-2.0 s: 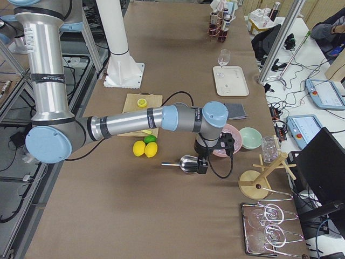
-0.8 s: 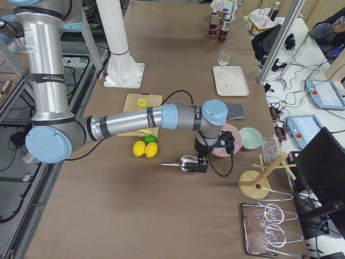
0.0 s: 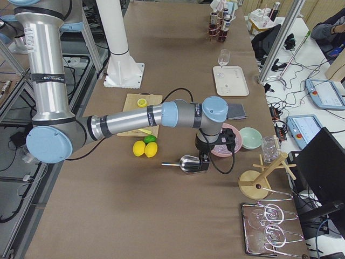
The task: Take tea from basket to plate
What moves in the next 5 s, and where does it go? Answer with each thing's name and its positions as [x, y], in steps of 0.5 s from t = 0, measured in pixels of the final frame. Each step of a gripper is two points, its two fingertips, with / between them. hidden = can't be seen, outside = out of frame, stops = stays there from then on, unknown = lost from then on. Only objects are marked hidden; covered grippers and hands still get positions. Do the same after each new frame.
robot's left gripper: outside outside outside outside outside outside outside outside outside stops

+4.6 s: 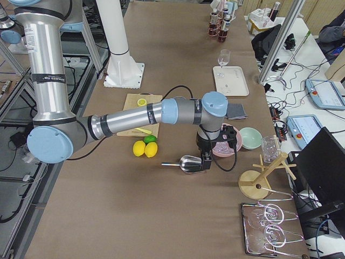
tea bottle with white cap: [224, 29] [224, 29] [224, 27] [223, 24] [220, 21] [212, 25] [204, 34] [196, 42] [192, 49] [192, 55] [191, 60]
copper wire basket: [219, 26] [219, 26] [218, 25] [217, 21] [215, 18] [206, 21] [199, 29] [193, 37] [188, 44] [188, 49] [187, 54]
tea bottle with white cap: [213, 23] [213, 23] [213, 22] [212, 17] [209, 14] [201, 18] [194, 25] [188, 32] [183, 38] [182, 44] [181, 50]
tea bottle with white cap: [224, 22] [224, 22] [223, 20] [222, 16] [220, 13] [213, 17] [208, 24] [203, 31] [199, 38] [198, 43] [196, 48]
robot's left gripper: outside/[226, 0] outside outside outside outside outside outside [197, 5]/[200, 5] [197, 18]/[199, 18] [194, 24]/[197, 23] [192, 24]/[195, 24]

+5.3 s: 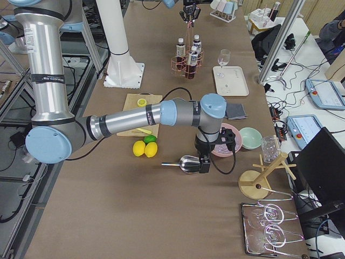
tea bottle with white cap: [191, 63] [189, 65] [187, 67] [186, 68] [186, 70] stops
copper wire basket: [187, 57] [183, 59] [180, 61] [177, 63] [178, 65] [178, 66] stops
tea bottle with white cap: [181, 54] [177, 55] [173, 57] [170, 59] [171, 61] [171, 64] stops
tea bottle with white cap: [196, 51] [191, 52] [187, 52] [184, 53] [183, 55] [182, 57] stops
robot's left gripper: [190, 28]/[193, 28] [188, 29]/[191, 28] [185, 32]/[188, 31] [183, 34]/[186, 34] [180, 37]/[183, 37] [178, 39]/[181, 38] stops
robot's right gripper: [200, 154]/[202, 172] [196, 155]/[198, 173] [196, 153]/[199, 170] [196, 150]/[199, 168] [194, 150]/[196, 168] [193, 151]/[196, 168] [193, 151]/[196, 169] [194, 148]/[197, 166] [198, 131]/[201, 147] [202, 100]/[204, 114] [198, 71]/[197, 83]

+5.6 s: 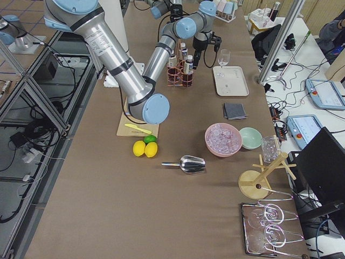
tea bottle with white cap: [188, 72] [188, 72] [188, 72] [188, 72] [188, 72] [188, 72] [187, 71] [185, 68] [185, 62] [191, 59] [203, 59]
robot's right gripper: [197, 59]/[194, 69] [196, 52]/[193, 60] [193, 52]/[191, 59] [190, 55]/[189, 61] [190, 57]/[190, 62] [190, 58]/[190, 62] [190, 58]/[189, 61] [186, 54]/[185, 57] [184, 49]/[184, 51] [191, 44]/[191, 47] [206, 44]/[206, 47]

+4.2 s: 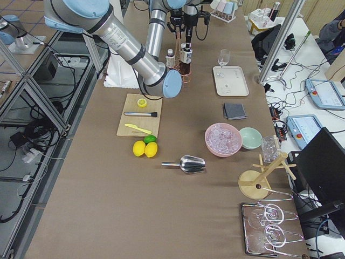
tea bottle with white cap: [185, 60] [195, 58] [209, 63] [220, 71] [225, 77] [228, 78] [231, 79] [233, 79] stops
copper wire basket: [178, 67] [179, 67] [180, 66] [182, 64] [183, 60] [181, 55] [183, 46] [188, 33] [196, 27] [205, 23] [209, 21]
tea bottle with white cap: [170, 65] [171, 65] [172, 64] [173, 61] [173, 57] [172, 51] [176, 40] [183, 27] [191, 22] [199, 17] [203, 17]
tea bottle with white cap: [183, 59] [183, 58] [184, 58] [186, 56] [187, 52] [188, 49] [192, 40] [199, 28] [206, 22] [213, 17] [215, 16]
robot's left gripper: [177, 40]/[181, 39] [178, 39]/[181, 39] [178, 38]/[182, 38] [180, 35]/[184, 34] [183, 28]/[186, 27] [182, 25]/[185, 24] [188, 14]/[190, 13] [195, 1]/outside outside outside outside
robot's right gripper: [187, 46]/[187, 49] [196, 42]/[196, 45] [213, 48]/[213, 51] [224, 58]/[225, 62] [228, 64]/[228, 68] [230, 65]/[231, 68] [235, 66]/[236, 70] [236, 66]/[237, 69] [235, 66]/[237, 69] [235, 62]/[238, 69] [230, 62]/[234, 72]

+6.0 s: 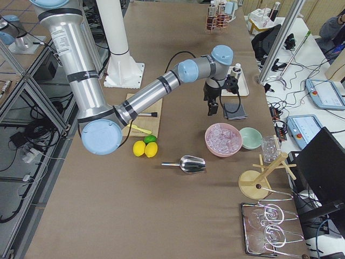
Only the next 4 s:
copper wire basket: [217, 19] [218, 20] [218, 21] [219, 22] [216, 24] [217, 25] stops
tea bottle with white cap: [221, 15] [222, 16] [222, 17] [223, 18] [221, 19] [221, 20] stops
robot's right gripper: [206, 101]/[210, 115] [193, 129]/[196, 146] [187, 141]/[188, 159] [186, 146]/[186, 164] [184, 154]/[186, 173] [184, 156]/[186, 175] [185, 155]/[186, 174] stops

